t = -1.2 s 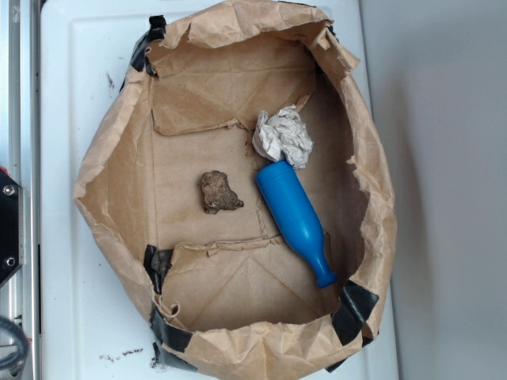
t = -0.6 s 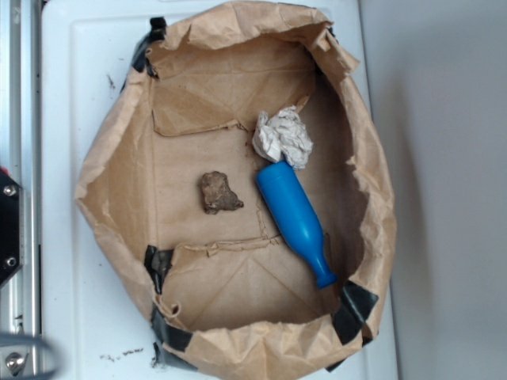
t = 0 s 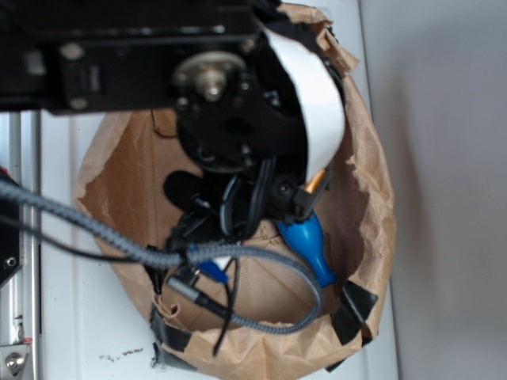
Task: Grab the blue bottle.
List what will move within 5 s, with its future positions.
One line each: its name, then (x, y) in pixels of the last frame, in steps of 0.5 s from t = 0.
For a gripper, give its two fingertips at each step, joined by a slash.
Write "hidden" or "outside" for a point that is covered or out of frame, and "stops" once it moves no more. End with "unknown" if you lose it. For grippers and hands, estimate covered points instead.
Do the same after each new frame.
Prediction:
blue plastic bottle: (294, 221) (294, 223) (293, 235) (292, 246) (294, 245) (292, 247) (286, 257) hidden (248, 311) (248, 317) (247, 323)
crumpled white paper: hidden (283, 137) (285, 138) (286, 139) (291, 140) (299, 142) hidden hidden hidden (294, 172) (294, 172)
black robot gripper: (226, 190)/(281, 158) (228, 182)/(282, 150) (236, 200)/(288, 165) (245, 218)/(294, 181) (263, 211)/(308, 174) (299, 189)/(342, 155) (309, 197)/(355, 164) (280, 212)/(328, 182) (260, 242)/(292, 202) (244, 267)/(259, 215) (223, 290)/(236, 237)

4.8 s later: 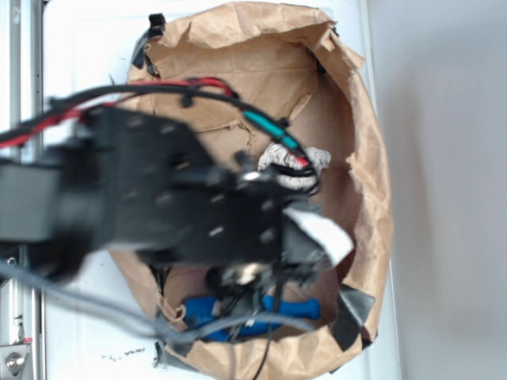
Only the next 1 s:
blue plastic bottle: (247, 317) (247, 328) (249, 327)
black robot gripper: (230, 269)/(246, 216) (219, 317)/(231, 264) (232, 338)/(249, 291)

